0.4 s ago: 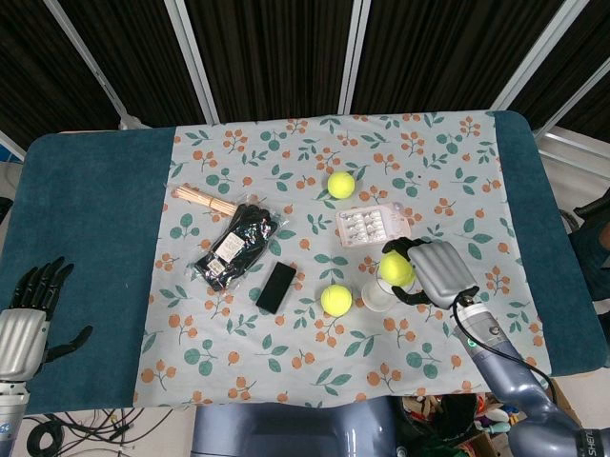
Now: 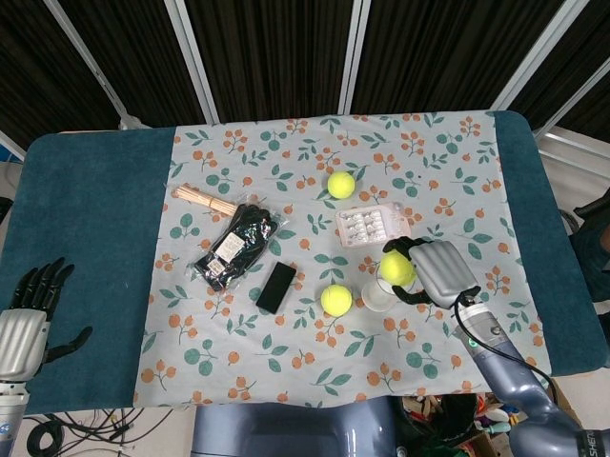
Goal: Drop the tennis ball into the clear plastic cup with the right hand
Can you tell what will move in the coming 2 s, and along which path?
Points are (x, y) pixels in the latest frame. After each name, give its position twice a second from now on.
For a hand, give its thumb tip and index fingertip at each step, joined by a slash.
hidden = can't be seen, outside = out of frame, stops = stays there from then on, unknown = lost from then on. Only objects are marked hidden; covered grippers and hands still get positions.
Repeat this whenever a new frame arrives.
yellow tennis ball: (396, 268) (396, 268) (386, 283) (381, 290) (381, 290)
right robot hand: (393, 288)/(384, 251) (393, 288)/(384, 251) (395, 292)/(383, 237) (422, 293)/(413, 226) (489, 325)/(492, 262)

